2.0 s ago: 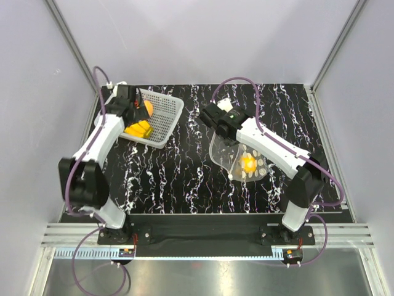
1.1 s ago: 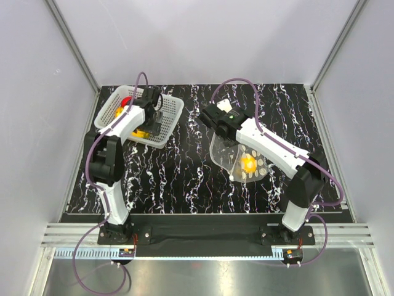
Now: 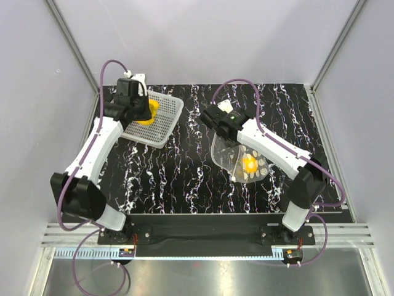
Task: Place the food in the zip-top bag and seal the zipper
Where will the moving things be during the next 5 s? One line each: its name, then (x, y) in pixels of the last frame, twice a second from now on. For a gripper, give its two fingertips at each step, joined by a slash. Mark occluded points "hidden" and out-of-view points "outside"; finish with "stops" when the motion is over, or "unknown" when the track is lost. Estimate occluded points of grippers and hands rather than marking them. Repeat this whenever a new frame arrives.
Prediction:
yellow banana bunch: (143, 112) (163, 118) (184, 130) (188, 136) (192, 141) (204, 148) (216, 155) (212, 157) (203, 159) (188, 174) (183, 185)
robot's left gripper: (147, 114)/(150, 114) (167, 123)/(169, 123) (173, 140)/(173, 140) (170, 141)/(169, 141) (177, 150)/(175, 149) (196, 152)/(195, 151) (205, 155)/(204, 154) (213, 154)/(212, 153) (208, 165)/(208, 165) (190, 181)/(192, 182) (179, 187)/(189, 190)
robot's right gripper: (240, 141)/(240, 141) (240, 142)/(240, 142) (240, 143)/(240, 143) (239, 143)/(239, 143) (238, 144)/(238, 144) (239, 143)/(239, 143) (240, 142)/(240, 142) (243, 141)/(243, 141) (243, 143)/(243, 143) (245, 146)/(245, 146) (246, 147)/(246, 147)

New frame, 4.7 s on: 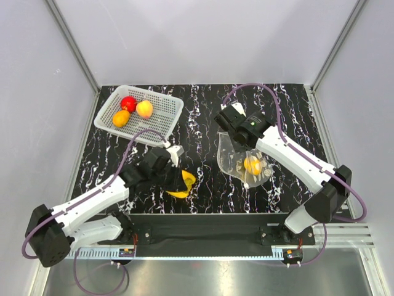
yellow banana bunch: (180, 184) (186, 187) (182, 184) (178, 180) (177, 178) (189, 169) (211, 171) (223, 170) (225, 170) (221, 171) (221, 169)
robot's left gripper: (184, 188)/(186, 189) (178, 188)/(191, 194) (178, 186)/(196, 198) (181, 182)/(197, 194) (186, 185)/(191, 188) (192, 174)/(197, 177) (207, 180)/(210, 184) (218, 172)/(219, 176) (218, 173)/(218, 177) (210, 172)/(211, 176) (214, 172)/(215, 175)

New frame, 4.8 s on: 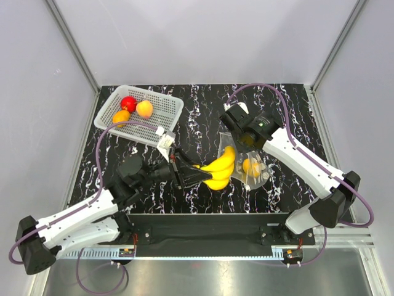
yellow banana bunch: (219, 170) (224, 168) (228, 165) (237, 161) (239, 162) (239, 164) (239, 164) (239, 163) (235, 159) (240, 162) (239, 161)
robot's left gripper: (212, 171)/(212, 175) (216, 168)/(216, 171) (224, 164)/(225, 165) (231, 158)/(234, 161) (235, 156)/(243, 166) (223, 161)/(233, 172) (201, 169)/(215, 176) (213, 171)/(213, 171) (216, 158)/(216, 158) (205, 156)/(216, 159) (152, 127)/(173, 124)
robot's right gripper: (247, 148)/(247, 148) (246, 148)/(246, 148) (246, 148)/(246, 148) (247, 148)/(247, 148) (248, 149)/(248, 149) (246, 148)/(246, 148) (246, 148)/(246, 148) (247, 148)/(247, 148) (257, 142)/(257, 142) (256, 141)/(256, 141) (251, 138)/(251, 138)

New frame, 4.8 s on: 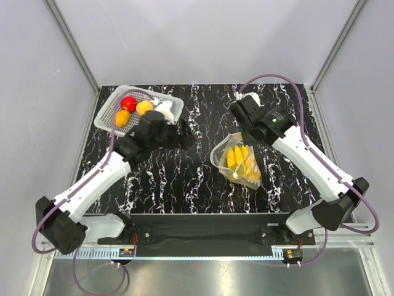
peach: (144, 109) (145, 110) (146, 110) (144, 106) (161, 114) (199, 140) (225, 155) (233, 156) (234, 159) stops
robot's left gripper: (175, 138)/(195, 140) (135, 118)/(155, 112) (131, 110)/(149, 104) (140, 112)/(154, 107) (142, 97)/(158, 92) (192, 137)/(206, 140) (219, 150)/(234, 154) (233, 147)/(248, 152) (225, 146)/(244, 151) (153, 117)/(173, 112) (109, 104)/(131, 104)

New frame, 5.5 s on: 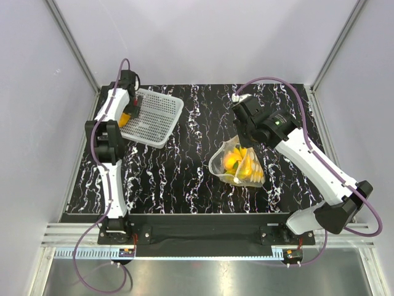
orange: (121, 118) (120, 119) (119, 112) (149, 116) (196, 138) (224, 153) (241, 161) (246, 163) (249, 164) stops
robot's left gripper: (111, 113)/(130, 118) (116, 117)/(130, 121) (116, 118)/(127, 119) (136, 104)/(149, 101) (196, 138)/(205, 142) (226, 151)/(236, 156) (241, 162)/(251, 166) (233, 158)/(251, 167) (175, 131)/(197, 131) (124, 116)/(144, 109) (124, 105)/(143, 100)

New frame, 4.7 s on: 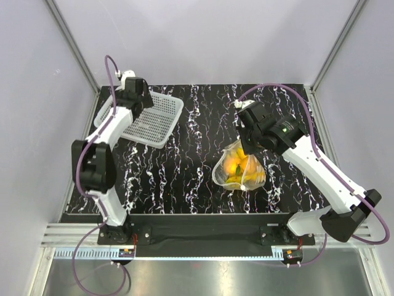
red apple: hidden (128, 105) hidden hidden hidden (135, 106) (135, 106) (136, 103) (141, 81) (200, 134) (223, 158)
robot's left gripper: (125, 109)/(145, 102) (122, 103)/(141, 100) (121, 109)/(139, 111) (125, 101)/(134, 102) (120, 98)/(138, 99) (120, 96)/(138, 97) (125, 106)/(142, 108) (126, 104)/(141, 105) (133, 83)/(150, 81) (199, 128)/(216, 136) (227, 158)/(242, 167)

